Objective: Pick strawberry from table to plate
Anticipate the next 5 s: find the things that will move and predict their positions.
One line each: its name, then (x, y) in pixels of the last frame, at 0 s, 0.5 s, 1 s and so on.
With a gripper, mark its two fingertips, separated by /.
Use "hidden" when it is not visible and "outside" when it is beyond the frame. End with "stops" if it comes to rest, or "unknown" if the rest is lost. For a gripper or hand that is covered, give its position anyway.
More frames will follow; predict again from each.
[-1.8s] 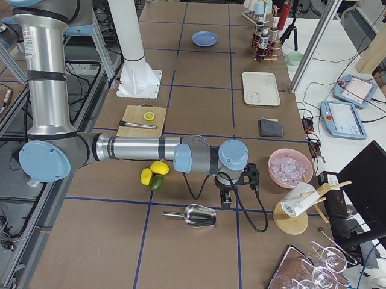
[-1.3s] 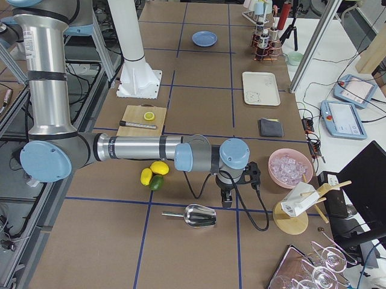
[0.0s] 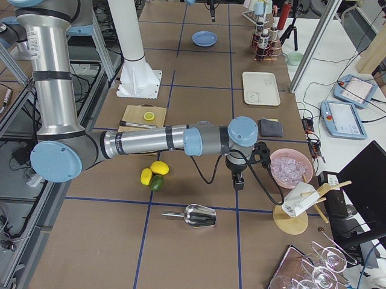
blue plate: (204, 39) (204, 39) (204, 39) (203, 38) (200, 36) (202, 48) (207, 62) (208, 74) (206, 79) (203, 84) (203, 84)
robot's left gripper: (213, 18)/(213, 22) (209, 26)/(209, 30) (205, 32)/(206, 35) (205, 35)/(205, 35) (200, 31)/(200, 31) (212, 29)/(212, 29) (212, 50)/(213, 51) (203, 69)/(203, 70) (199, 72)/(201, 74) (206, 56)/(210, 59) (219, 37)/(221, 41)
robot's right gripper: (232, 165)/(236, 186) (232, 162)/(235, 182) (232, 161)/(235, 182) (232, 161)/(235, 182) (232, 160)/(235, 181) (232, 160)/(235, 180) (232, 159)/(235, 179) (232, 158)/(236, 178) (232, 154)/(235, 173) (228, 137)/(229, 154) (217, 131)/(217, 145)

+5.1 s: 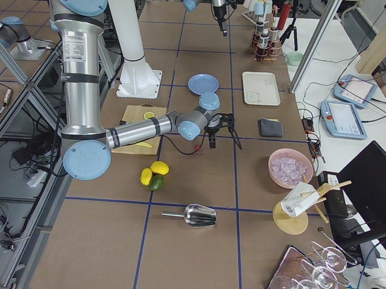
red strawberry: (198, 147) (198, 147) (198, 147) (198, 147) (200, 139) (207, 117) (206, 98) (201, 81) stops
robot's left gripper: (222, 32)/(225, 36) (226, 26)/(228, 32) (226, 26)/(228, 32) (226, 26)/(228, 32) (226, 27)/(228, 32) (227, 24)/(228, 30) (227, 20)/(226, 27) (225, 17)/(224, 24) (225, 12)/(223, 19) (227, 8)/(224, 16) (227, 8)/(225, 15)
robot's right gripper: (213, 132)/(213, 147) (203, 138)/(204, 152) (200, 140)/(200, 153) (199, 143)/(200, 152) (200, 141)/(201, 145) (207, 118)/(208, 122) (209, 87)/(209, 91) (204, 79)/(203, 83) (204, 81)/(203, 84) stops

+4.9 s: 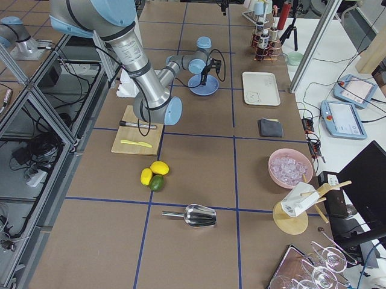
robot's left gripper: (227, 8)/(224, 15) (228, 8)/(225, 16) (230, 4)/(227, 11) outside/(227, 4) outside outside outside outside outside stops
robot's right gripper: (205, 82)/(204, 85) (205, 80)/(203, 86) (210, 72)/(208, 82) (221, 74)/(220, 86) (226, 100)/(228, 113) (224, 142)/(231, 159) (213, 178)/(219, 198) (214, 180)/(219, 201) (214, 181)/(217, 202) (213, 184)/(215, 205) (211, 186)/(213, 208)

